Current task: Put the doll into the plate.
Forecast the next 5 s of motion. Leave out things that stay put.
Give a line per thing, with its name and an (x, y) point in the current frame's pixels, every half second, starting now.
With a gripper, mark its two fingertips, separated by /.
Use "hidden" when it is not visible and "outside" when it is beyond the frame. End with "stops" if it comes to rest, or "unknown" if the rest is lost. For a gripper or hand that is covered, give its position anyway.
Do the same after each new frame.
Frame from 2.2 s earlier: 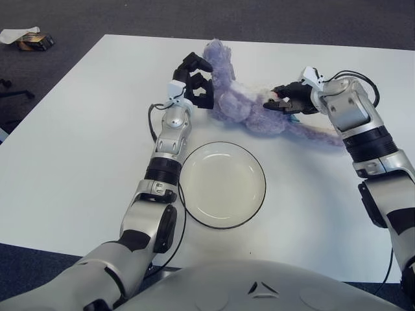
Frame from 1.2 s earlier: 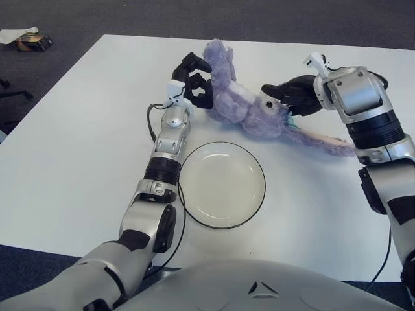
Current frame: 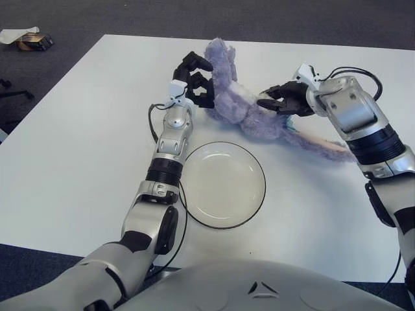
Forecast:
purple plush rabbit doll: (251, 106) (251, 106) (250, 106) (249, 107) (250, 107) (251, 106) (253, 107) (254, 107) (255, 107) (258, 104) (252, 97)
left gripper: (211, 80)/(213, 69) (212, 80)/(213, 69) (213, 80)/(214, 69) (213, 79)/(214, 69) (214, 79)/(215, 69) (215, 79)/(216, 68) (216, 78)/(216, 67) (214, 78)/(215, 67) (205, 79)/(206, 68) (182, 78)/(183, 66) (163, 88)/(164, 78)
right gripper: (257, 102)/(263, 93) (255, 110)/(264, 94) (254, 117)/(265, 95) (251, 117)/(262, 95) (252, 118)/(262, 96) (254, 115)/(264, 93) (259, 118)/(263, 97) (262, 120)/(264, 98) (265, 120)/(266, 98) (269, 118)/(270, 96) (268, 113)/(265, 88)

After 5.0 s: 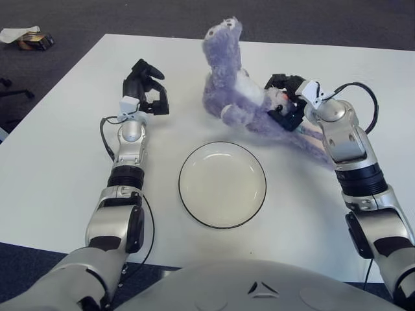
purple plush rabbit doll: (252, 97) (248, 89) (235, 97) (222, 104) (217, 117) (213, 132) (211, 144) (209, 149) (207, 153) (207, 149) (208, 147)
left gripper: (163, 88)/(164, 78) (158, 97)/(158, 89) (164, 97)/(164, 88) (169, 96)/(169, 87) (175, 94)/(175, 85) (180, 92)/(180, 83) (184, 91)/(184, 82) (185, 90)/(186, 83) stops
right gripper: (268, 113)/(265, 88) (268, 108)/(265, 82) (263, 116)/(255, 88) (257, 124)/(246, 93) (255, 135)/(240, 105) (253, 146)/(235, 117) (252, 157)/(232, 128) (252, 161)/(231, 132) (251, 161)/(232, 132) (246, 152)/(232, 126) (246, 145)/(233, 123)

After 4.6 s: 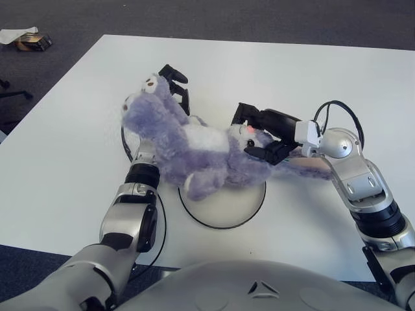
purple plush rabbit doll: (207, 148) (208, 147) (213, 154) (217, 168) (217, 178) stops
left gripper: (186, 89)/(187, 82) (187, 88)/(187, 81) (187, 88)/(187, 80) (187, 88)/(188, 81) (187, 88)/(188, 81) (186, 88)/(187, 81) (186, 89)/(186, 81) (182, 93)/(182, 86) (177, 97)/(178, 90) (172, 98)/(174, 92) (168, 99)/(171, 94)
right gripper: (244, 150)/(232, 124) (247, 144)/(234, 123) (256, 131)/(241, 121) (262, 115)/(249, 103) (258, 105)/(253, 78) (263, 105)/(261, 75) (273, 97)/(276, 67) (285, 103)/(291, 77) (292, 111)/(300, 89) (293, 112)/(304, 92) (295, 114)/(308, 96)

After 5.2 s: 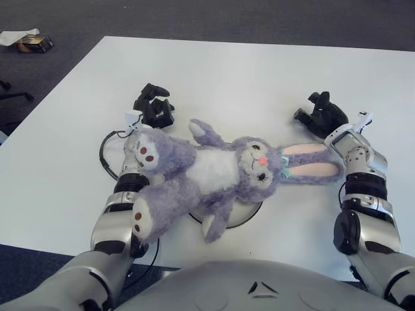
left gripper: (167, 100)/(169, 95) (167, 99)/(170, 93) (168, 98)/(170, 93) (168, 99)/(171, 93) (169, 101)/(171, 95) (169, 102)/(171, 96) (170, 106)/(172, 98) stops
right gripper: (296, 115)/(310, 98) (297, 120)/(306, 102) (293, 120)/(299, 106) (290, 112)/(293, 108) (297, 107)/(300, 104) (304, 104)/(306, 102) (301, 113)/(305, 105) (301, 115)/(305, 105) (300, 113)/(305, 105) (300, 110)/(302, 106) (299, 109)/(302, 106)

